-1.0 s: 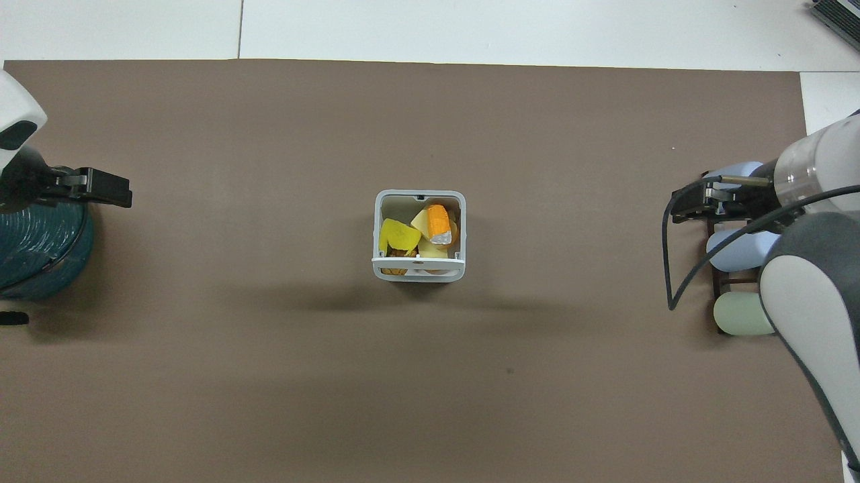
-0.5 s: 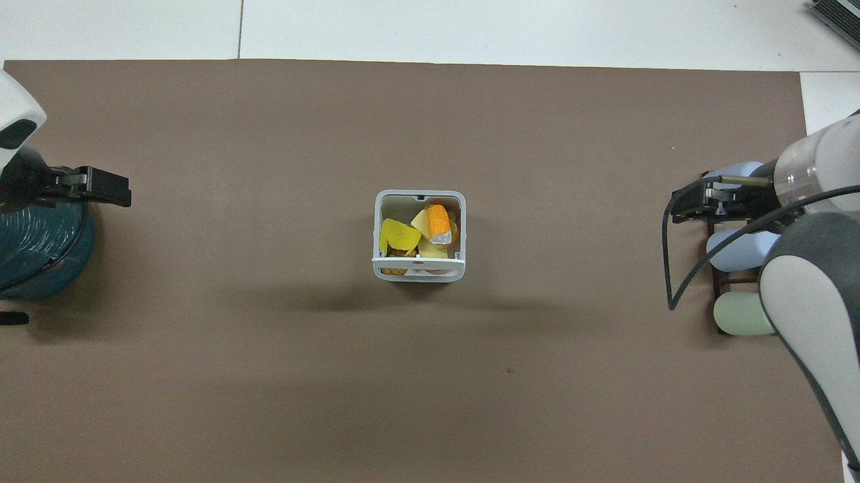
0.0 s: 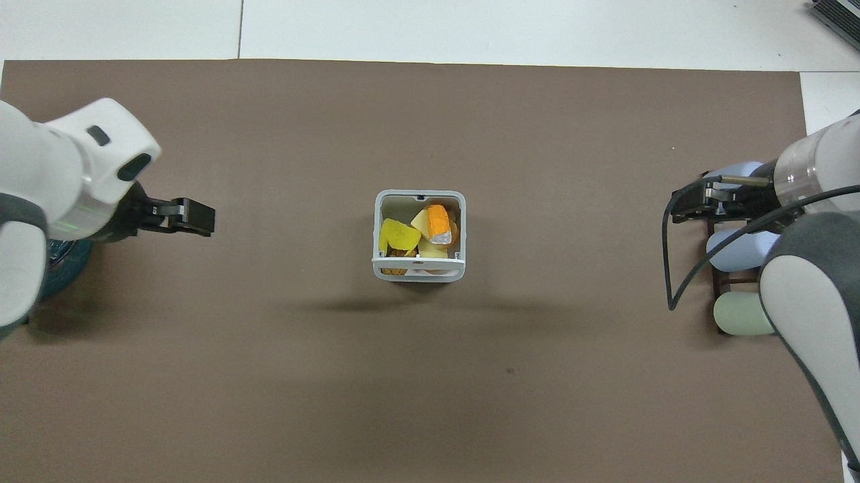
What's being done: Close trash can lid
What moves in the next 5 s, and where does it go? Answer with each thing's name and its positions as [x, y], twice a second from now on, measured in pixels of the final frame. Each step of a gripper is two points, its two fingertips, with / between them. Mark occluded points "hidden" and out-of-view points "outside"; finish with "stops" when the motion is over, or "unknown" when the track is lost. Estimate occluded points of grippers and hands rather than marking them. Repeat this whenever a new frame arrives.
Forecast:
white trash can lid: [419, 267] [419, 267] [419, 267] [419, 267] [419, 259] [419, 239] stops
robot's left gripper: [196, 223]/[127, 222] [297, 300]/[262, 300] [381, 313]/[368, 314] [417, 273]/[405, 275] [423, 239]/[412, 242] [411, 210]/[404, 213] [419, 204]/[414, 205] [422, 199]/[417, 201] [420, 199]/[415, 201] [337, 176]/[330, 178] [219, 187]/[206, 188]

